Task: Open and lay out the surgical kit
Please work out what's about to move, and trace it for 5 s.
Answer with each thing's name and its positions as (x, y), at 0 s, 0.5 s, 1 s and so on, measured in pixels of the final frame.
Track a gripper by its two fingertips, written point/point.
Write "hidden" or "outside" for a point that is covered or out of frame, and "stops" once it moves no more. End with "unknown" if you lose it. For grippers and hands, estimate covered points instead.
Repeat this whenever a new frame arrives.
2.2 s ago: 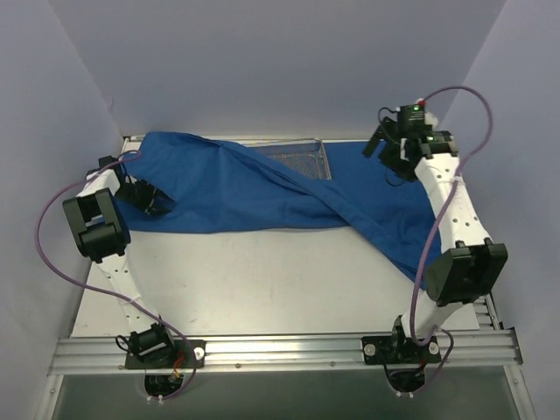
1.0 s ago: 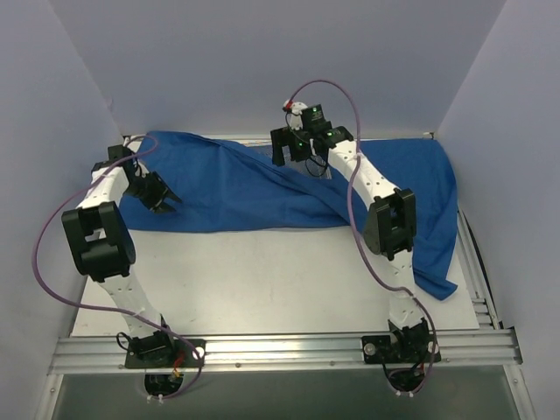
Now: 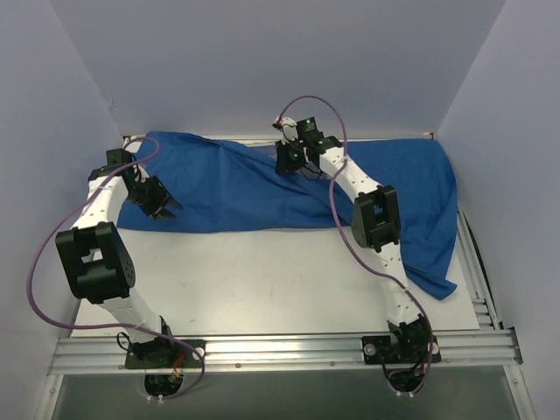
blue surgical drape: (304, 196) (311, 200) (315, 218) stops
left gripper: (182, 207)/(175, 217) (162, 198)/(153, 207) (153, 184)/(144, 193) (156, 179)/(153, 181) (161, 179)/(159, 181) (163, 186)/(161, 187) (166, 180)/(164, 182) (164, 171)/(162, 174) (155, 166)/(152, 170) (154, 158)/(145, 167) (146, 173)/(135, 184)
right gripper: (279, 173)/(283, 173) (247, 194)/(251, 196) (267, 284)/(276, 284) (275, 210)/(281, 210) (350, 152)/(353, 155) (357, 171)/(360, 173) (351, 178)/(355, 180) (347, 167)/(351, 170) (348, 159)/(351, 162) (354, 153)/(361, 159) (347, 153)/(358, 164)

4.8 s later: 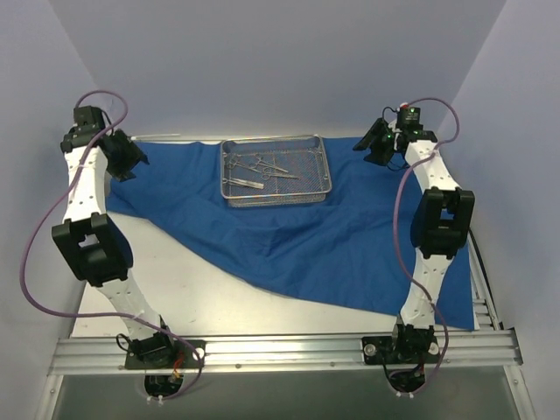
blue surgical drape: (316, 215) (316, 215) (316, 215) (316, 215) (316, 215) (315, 216) (309, 221) (300, 228) (296, 234) stops
left gripper: (149, 163)/(136, 177) (141, 192)/(134, 198) (141, 198)/(133, 204) (142, 203)/(133, 209) (142, 206)/(137, 210) (141, 209)/(138, 212) (131, 222)/(129, 225) (128, 257)/(124, 262) (130, 252)/(115, 271) (145, 231)/(136, 242) (159, 210)/(157, 212)
right gripper: (353, 149)/(365, 159) (333, 163)/(345, 173) (335, 169)/(348, 180) (337, 176)/(351, 186) (337, 175)/(351, 186) (336, 177)/(350, 187) (326, 189)/(340, 197) (309, 217)/(326, 221) (285, 238)/(301, 237) (281, 240)/(291, 239) (276, 241)/(280, 241)

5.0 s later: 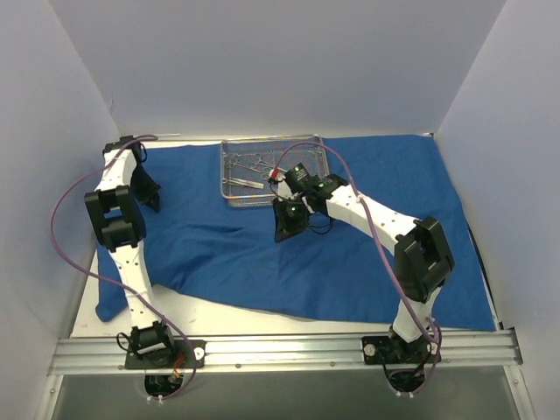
blue surgical drape: (296, 234) (290, 234) (288, 234) (288, 234) (289, 233) (298, 231) (307, 229) stops
left gripper: (159, 210)/(157, 212) (154, 202)/(153, 204) (159, 194)/(149, 203) (152, 220)/(133, 233) (140, 252)/(115, 267) (145, 232)/(131, 241) (150, 212)/(146, 215) (172, 205)/(145, 218) (156, 212)/(136, 222) (140, 220)/(126, 226) (143, 219)/(136, 223)
right gripper: (276, 241)/(280, 241) (263, 245)/(267, 244) (268, 265)/(282, 259) (274, 257)/(291, 252) (277, 237)/(293, 235) (279, 237)/(296, 235) stops

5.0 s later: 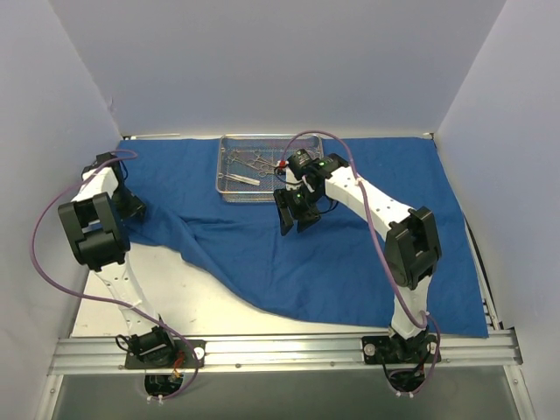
right gripper: (283, 234)/(298, 231) (283, 235)/(298, 232) (283, 235)/(298, 232) (283, 235)/(298, 232) (283, 236)/(298, 232) (283, 236)/(298, 233) (283, 237)/(298, 233) (283, 238)/(298, 234) (283, 236)/(299, 234) (285, 235)/(301, 233) (293, 231)/(309, 231)

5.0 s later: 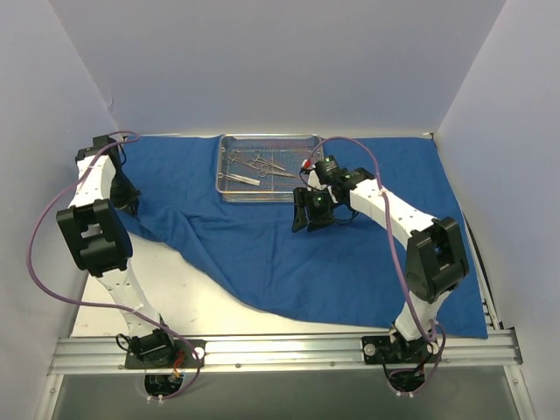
blue surgical drape: (309, 228) (309, 228) (309, 228) (305, 230) (296, 232) (294, 234) (291, 236) stops
left gripper: (137, 214)/(135, 216) (137, 214)/(135, 216) (136, 218)/(134, 220) (131, 246)/(128, 248) (107, 268)/(105, 271) (113, 274)/(109, 278) (128, 227)/(114, 241) (152, 210)/(150, 212) (149, 216)/(147, 219) (145, 220)/(143, 222) (141, 229)/(139, 232)
right gripper: (293, 231)/(309, 231) (299, 230)/(315, 230) (302, 229)/(318, 229) (305, 221)/(320, 223) (293, 230)/(308, 230) (290, 232)/(305, 232) (285, 238)/(299, 238) (250, 252)/(253, 252) (246, 278)/(249, 277) (263, 283)/(266, 282) (287, 249)/(291, 249)

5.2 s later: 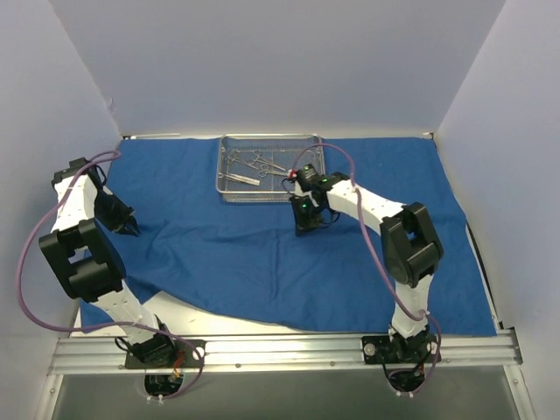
left gripper: (140, 233)/(137, 235) (155, 215)/(152, 217) (166, 203)/(165, 206) (166, 197)/(163, 202) (160, 204)/(150, 218) (147, 237)/(127, 265) (147, 269)/(126, 293) (135, 273)/(129, 285) (133, 259)/(130, 262) (138, 249)/(135, 252) (138, 247)/(136, 249)
right gripper: (296, 235)/(299, 235) (351, 198)/(354, 199) (373, 191)/(377, 192) (387, 185)/(391, 187) (363, 188)/(371, 190) (305, 213)/(325, 213) (280, 231)/(299, 227) (246, 263)/(264, 250) (229, 284)/(245, 268) (224, 303)/(236, 286) (225, 303)/(234, 289)

